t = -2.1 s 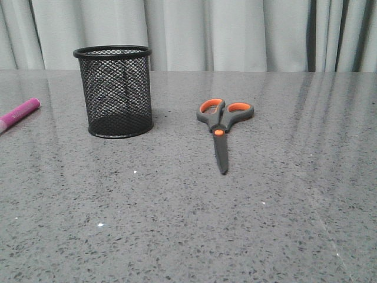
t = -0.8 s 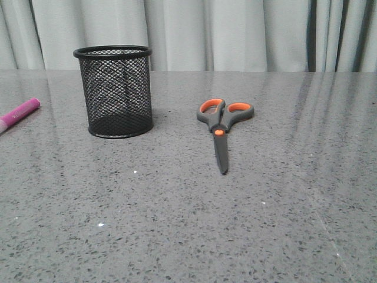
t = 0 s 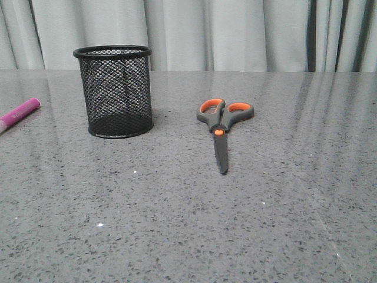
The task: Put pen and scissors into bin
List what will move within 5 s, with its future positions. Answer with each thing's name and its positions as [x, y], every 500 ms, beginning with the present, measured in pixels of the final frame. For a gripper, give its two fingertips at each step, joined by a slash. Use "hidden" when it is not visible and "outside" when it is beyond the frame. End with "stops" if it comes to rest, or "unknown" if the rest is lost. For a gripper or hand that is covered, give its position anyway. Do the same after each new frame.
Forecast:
pink pen: [17, 116] [17, 116] [17, 116] [17, 116] [17, 116] [17, 116] [17, 116] [17, 116] [17, 116] [17, 75] [18, 19]
robot's left gripper: outside outside outside outside outside outside/[1, 69] [11, 116]/[32, 113] [14, 132]/[34, 130] [21, 132]/[41, 131] [32, 134]/[38, 133] [40, 3]/[46, 2]

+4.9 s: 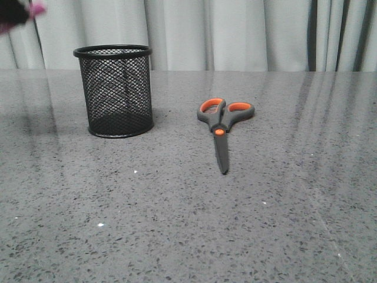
pink pen: [18, 19] hidden [116, 26] [119, 51] [119, 78] stops
robot's left gripper: [31, 38]/[37, 37] outside [144, 29]/[150, 29] [145, 47]/[155, 47] outside outside outside stops
robot's right gripper: outside outside outside outside outside outside outside outside [253, 50]/[296, 47] [199, 111]/[237, 109] [204, 129]/[240, 124]

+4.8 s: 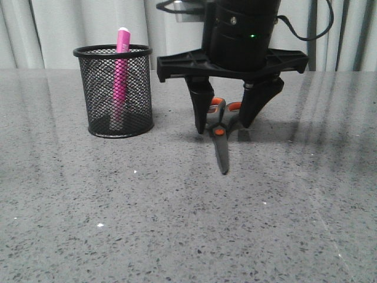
pink pen: [120, 79] [120, 79] [120, 79] [120, 79] [120, 79] [120, 79] [120, 79] [120, 79] [120, 79] [120, 79] [109, 78]
grey and orange scissors: [223, 126] [220, 126] [221, 70] [212, 20] [163, 2] [131, 6] [120, 20] [123, 39] [122, 42] [121, 42] [99, 49]
robot's right gripper: [204, 129]/[241, 124] [205, 129]/[234, 125] [218, 103]/[233, 100] outside outside outside outside/[121, 3] [111, 25]/[126, 27] [110, 24]/[125, 26] [105, 24]/[121, 26] [98, 12]/[123, 17]

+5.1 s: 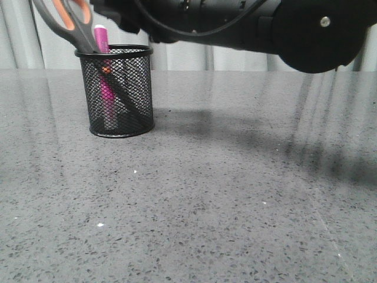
robot's right gripper: [97, 0]/[121, 5] outside outside stops

